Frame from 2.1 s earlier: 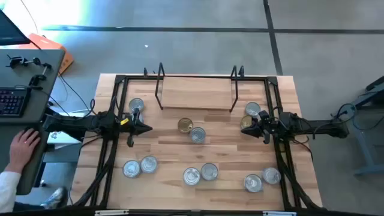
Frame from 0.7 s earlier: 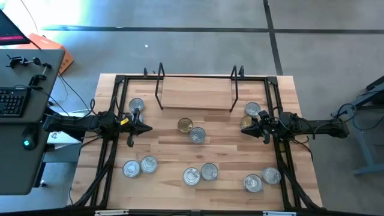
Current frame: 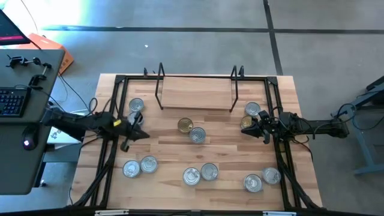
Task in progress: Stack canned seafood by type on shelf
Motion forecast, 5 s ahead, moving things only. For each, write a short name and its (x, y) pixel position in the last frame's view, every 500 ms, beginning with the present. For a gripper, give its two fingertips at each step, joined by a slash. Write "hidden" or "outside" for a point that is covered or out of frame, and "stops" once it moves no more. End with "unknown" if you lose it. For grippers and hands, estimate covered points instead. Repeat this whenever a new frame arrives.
gold can: (185, 125) (185, 125) (185, 125) (186, 126) (186, 127) (185, 128) (182, 121) (178, 106) (174, 88) (172, 83) (171, 83)
robot's left gripper: (151, 137)/(151, 137) (164, 132)/(164, 134) (180, 137)/(180, 145) (184, 130)/(184, 137) (184, 132)/(184, 136) (183, 136)/(183, 136) (181, 128)/(181, 128) (185, 97)/(185, 97) (177, 86)/(177, 86) (173, 86)/(173, 86) (179, 86)/(180, 90)

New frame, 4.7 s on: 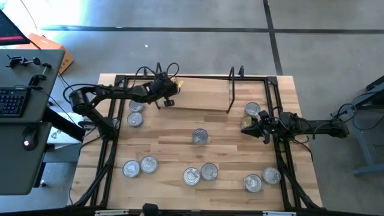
silver can with blue label: (200, 137) (200, 137) (200, 137) (200, 137) (200, 137) (200, 137) (199, 135) (199, 134) (195, 131) (191, 130) (188, 130)
robot's left gripper: (172, 85)/(173, 87) (188, 96)/(188, 100) (198, 116)/(197, 121) (178, 123)/(178, 128) (169, 125)/(169, 129) (170, 121)/(171, 125) (170, 120)/(171, 124) (173, 127)/(173, 132) (182, 133)/(181, 137) (184, 130)/(182, 138) (187, 128)/(186, 134)
robot's right gripper: (241, 131)/(241, 131) (241, 131)/(241, 131) (241, 131)/(241, 131) (241, 130)/(241, 129) (243, 113)/(243, 113) (223, 127)/(223, 126) (205, 147)/(203, 141) (201, 142)/(201, 141) (197, 138)/(197, 138) (188, 132)/(188, 132) (187, 131)/(187, 131)

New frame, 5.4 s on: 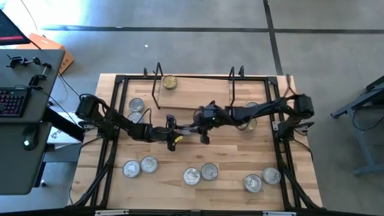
silver can with blue label: (187, 130) (182, 130) (178, 131) (174, 130) (172, 130) (174, 131) (177, 130) (181, 129) (184, 128) stops
robot's left gripper: (184, 127)/(185, 132) (176, 129)/(176, 134) (174, 131)/(173, 136) (174, 127)/(174, 134) (174, 129)/(174, 134) (178, 129)/(177, 134) (176, 127)/(176, 137) (176, 123)/(177, 132) stops
robot's right gripper: (190, 129)/(190, 126) (194, 137)/(192, 129) (185, 139)/(183, 128) (182, 136)/(181, 127) (183, 132)/(183, 124) (174, 137)/(173, 127) (182, 133)/(182, 129) (185, 133)/(185, 128) stops

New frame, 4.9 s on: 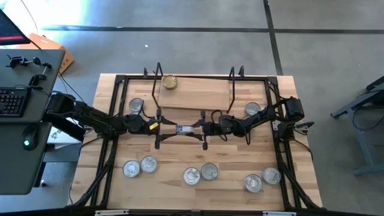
silver can with blue label: (185, 129) (182, 130) (182, 127) (183, 125) (187, 127) (188, 120) (192, 95) (193, 93) (194, 92) (193, 91) (193, 89)
robot's left gripper: (177, 124)/(177, 133) (179, 123)/(180, 134) (180, 126)/(180, 131) (179, 122)/(180, 127) (182, 124)/(182, 129) (173, 121)/(174, 130) (165, 112)/(169, 121) stops
robot's right gripper: (185, 135)/(185, 130) (183, 134)/(183, 129) (184, 133)/(184, 126) (194, 131)/(194, 119) (185, 133)/(183, 122) (188, 126)/(188, 121) (189, 95)/(190, 90) (190, 101)/(190, 93) (191, 101)/(192, 93) (194, 94)/(194, 93) (193, 90)/(193, 90)

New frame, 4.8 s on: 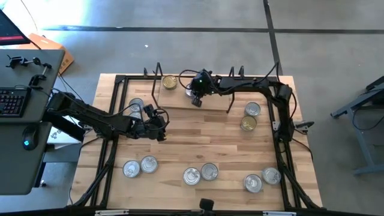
silver can with teal label: (271, 176) (271, 176) (271, 176) (271, 176) (271, 176) (271, 176) (271, 176) hidden hidden (217, 142) (200, 133)
robot's left gripper: (165, 112)/(169, 121) (165, 112)/(169, 121) (162, 110)/(166, 119) (156, 109)/(162, 117) (159, 109)/(164, 117) (164, 112)/(169, 121) (169, 117)/(172, 126) (172, 116)/(175, 125) (175, 117)/(178, 127) (177, 121)/(179, 131) (182, 128)/(182, 138)
robot's right gripper: (193, 92)/(193, 92) (194, 88)/(194, 88) (180, 86)/(180, 86) (188, 122)/(188, 122) (237, 138)/(237, 138) (250, 144)/(253, 140) (250, 165)/(254, 159) (269, 172)/(269, 172) (254, 164)/(254, 164) (214, 137)/(214, 137) (199, 128)/(199, 128)

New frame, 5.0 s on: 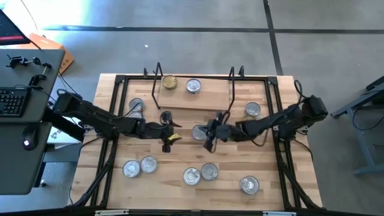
silver can with teal label: (200, 133) (199, 133) (200, 133) (199, 133) (200, 132) (199, 128) (200, 129) (200, 130) (209, 122) (205, 100) hidden
robot's left gripper: (182, 128)/(182, 138) (194, 134)/(192, 140) (197, 137)/(196, 140) (195, 135)/(192, 139) (194, 134)/(192, 136) (195, 135)/(195, 135) (198, 134)/(198, 134) (200, 134)/(200, 134) (195, 116)/(195, 116) (179, 118)/(179, 118) (178, 121)/(178, 121)
robot's right gripper: (199, 128)/(199, 128) (208, 146)/(210, 142) (214, 150)/(216, 146) (213, 147)/(215, 143) (212, 142)/(214, 136) (207, 147)/(207, 139) (207, 140)/(206, 131) (202, 136)/(203, 130) (211, 124)/(213, 120) (208, 103)/(209, 99) (216, 96)/(216, 91)

